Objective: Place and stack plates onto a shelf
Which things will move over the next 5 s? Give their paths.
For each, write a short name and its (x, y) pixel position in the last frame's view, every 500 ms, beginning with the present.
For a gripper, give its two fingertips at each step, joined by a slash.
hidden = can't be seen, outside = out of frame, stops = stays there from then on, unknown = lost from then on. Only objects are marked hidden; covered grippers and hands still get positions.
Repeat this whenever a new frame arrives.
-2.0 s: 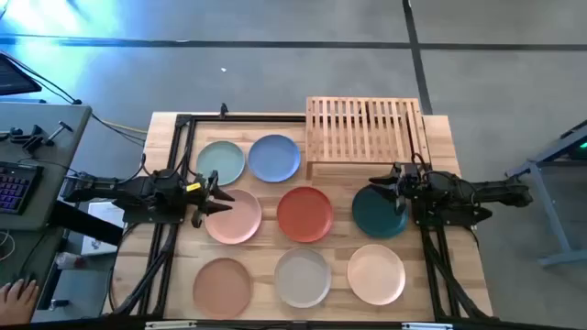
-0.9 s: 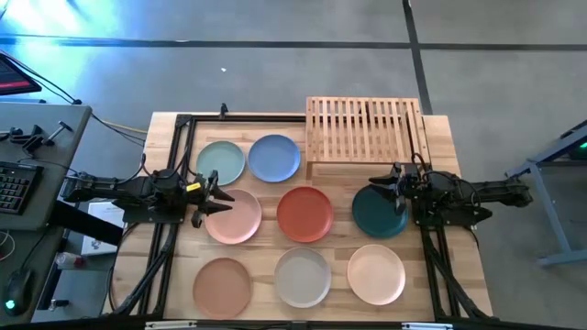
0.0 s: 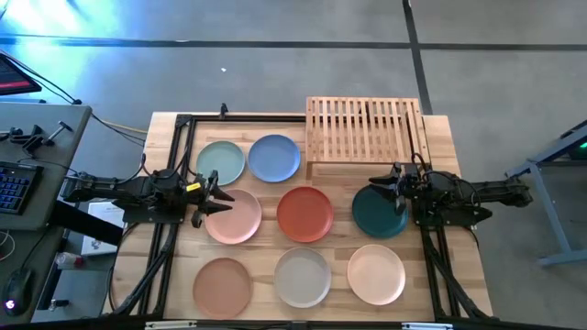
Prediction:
robot's left gripper: (234, 202)/(232, 208) (235, 200)/(233, 206) (235, 200)/(233, 205) (235, 196)/(234, 200) (235, 196)/(234, 198) (236, 195)/(235, 197) (235, 181)/(234, 182) (214, 148)/(212, 151) (213, 132)/(213, 137) (219, 130)/(219, 136) (224, 145)/(226, 150)
robot's right gripper: (369, 185)/(368, 181) (369, 185)/(368, 181) (369, 185)/(368, 181) (369, 185)/(368, 181) (369, 184)/(368, 181) (369, 185)/(368, 181) (375, 173)/(374, 170) (408, 157)/(406, 152) (423, 145)/(421, 139) (384, 146)/(384, 140) (345, 166)/(345, 161)

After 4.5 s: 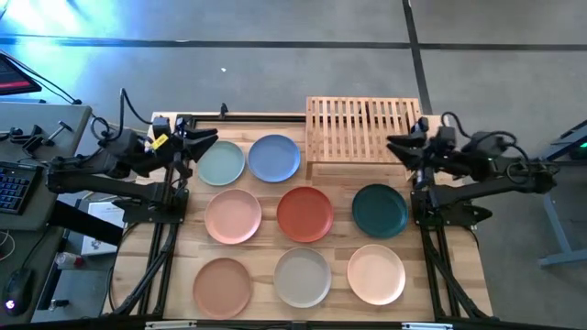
robot's left gripper: (219, 130)/(219, 136) (224, 145)/(226, 150) (232, 153)/(235, 158) (237, 156)/(240, 161) (237, 156)/(240, 160) (241, 159)/(244, 163) stops
robot's right gripper: (384, 146)/(384, 140) (345, 166)/(345, 161) (321, 196)/(321, 192) (319, 229)/(318, 224) (323, 236)/(321, 231) (321, 241)/(318, 236) (320, 240)/(318, 235) (320, 238)/(318, 233) (320, 237)/(319, 235) stops

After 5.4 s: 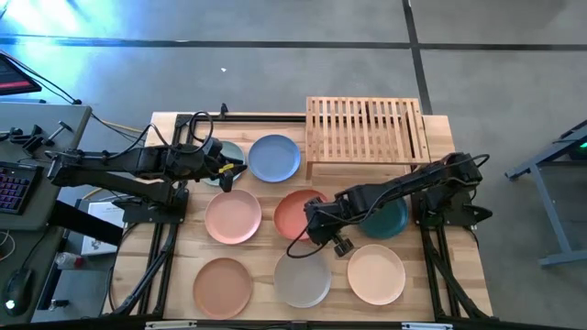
red plate: (302, 214) (298, 199) (309, 159) (350, 108) (399, 95) (404, 116) (402, 124) (399, 126) stops
robot's left gripper: (244, 162)/(247, 166) (243, 162)/(247, 166) (243, 162)/(247, 166) (243, 162)/(247, 166) (243, 160)/(246, 164) (241, 152)/(245, 156) (241, 149)/(244, 154) (241, 149)/(244, 153) (241, 149)/(244, 153) (243, 159)/(246, 164) (249, 183)/(252, 187)
robot's right gripper: (315, 236)/(315, 236) (312, 223)/(312, 223) (315, 186)/(315, 186) (350, 129)/(350, 129) (382, 115)/(382, 115) (381, 134)/(381, 134) (378, 139)/(378, 139) (374, 141)/(374, 141) (372, 142)/(375, 139) (362, 142)/(368, 137) (350, 150)/(354, 146)

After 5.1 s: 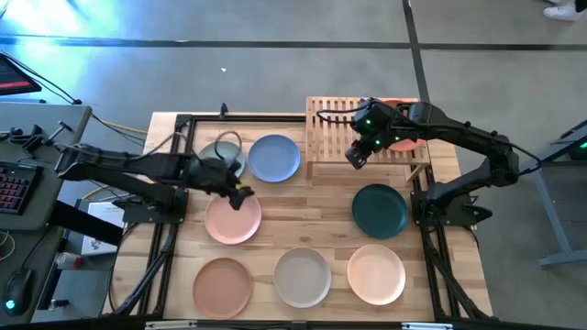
pink plate: (233, 216) (233, 216) (233, 216) (233, 216) (233, 214) (235, 214) (235, 213) (235, 213) (244, 213) (263, 209) (283, 204)
robot's left gripper: (251, 190)/(254, 193) (254, 211)/(259, 214) (260, 217)/(265, 219) (259, 220)/(264, 222) (257, 224)/(262, 227) (260, 226)/(263, 228) (256, 225)/(259, 227) (257, 227)/(258, 228) (260, 231)/(260, 231) (264, 231)/(264, 231) (272, 230)/(272, 230)
robot's right gripper: (349, 152)/(354, 147) (349, 152)/(353, 148) (349, 152)/(353, 147) (349, 152)/(353, 147) (350, 152)/(353, 147) (350, 152)/(353, 147) (350, 152)/(353, 147) (350, 152)/(353, 147) (349, 152)/(353, 147) (343, 174)/(342, 167) (336, 191)/(333, 184)

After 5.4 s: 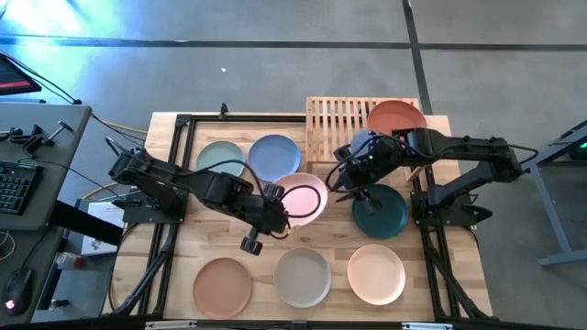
pink plate: (299, 199) (306, 202) (309, 204) (309, 204) (311, 205) (313, 200) (318, 196) (327, 185) (366, 130) (395, 108) (406, 116)
robot's left gripper: (280, 226)/(280, 226) (286, 228)/(285, 228) (287, 230)/(287, 230) (287, 230)/(287, 230) (288, 225)/(288, 226) (292, 217)/(290, 221) (291, 214)/(290, 221) (289, 198)/(288, 206) (274, 183)/(274, 190) (264, 168)/(265, 174) (261, 159)/(262, 165)
robot's right gripper: (336, 202)/(332, 195) (338, 214)/(333, 206) (338, 220)/(333, 212) (333, 222)/(329, 215) (332, 221)/(332, 220) (330, 218)/(330, 218) (334, 220)/(334, 220) (340, 212)/(340, 211) (357, 156)/(357, 156) (379, 129)/(379, 129) (383, 132)/(383, 132)

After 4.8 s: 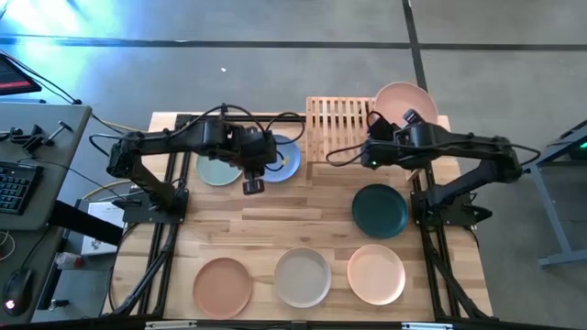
pink plate: (405, 112) (404, 117) (400, 120) stops
robot's right gripper: (382, 131)/(382, 131) (377, 132)/(377, 132) (378, 132)/(378, 132) (378, 132)/(378, 132) (377, 133)/(380, 130) (374, 130)/(377, 127) (377, 132)/(381, 130) (360, 130)/(364, 128) (348, 146)/(351, 143) stops

